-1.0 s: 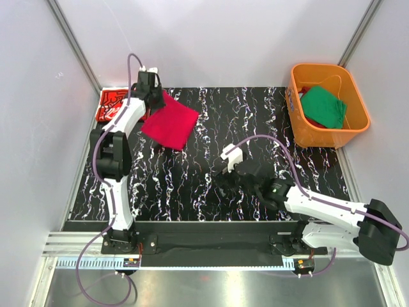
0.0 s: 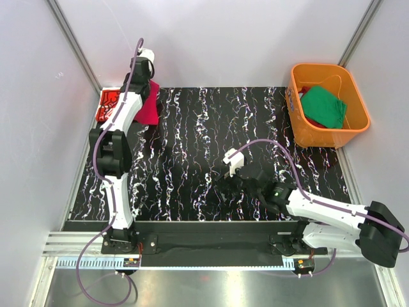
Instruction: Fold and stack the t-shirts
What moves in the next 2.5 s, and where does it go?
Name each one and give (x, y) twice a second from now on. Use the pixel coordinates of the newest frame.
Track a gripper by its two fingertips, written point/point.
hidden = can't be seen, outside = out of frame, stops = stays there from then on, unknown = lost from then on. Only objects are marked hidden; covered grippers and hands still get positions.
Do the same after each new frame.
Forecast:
folded crimson t-shirt: (145, 104) (139, 98) (134, 98) (127, 100) stops
robot's left gripper: (134, 82)/(135, 82) (127, 74)/(127, 74) (128, 77)/(128, 77) (102, 77)/(117, 80) (143, 61)/(165, 63) (185, 156)/(204, 158)
robot's right gripper: (215, 187)/(232, 172) (215, 188)/(231, 173) (215, 189)/(231, 175) (213, 188)/(229, 174) (213, 181)/(232, 172) (242, 185)/(252, 189)

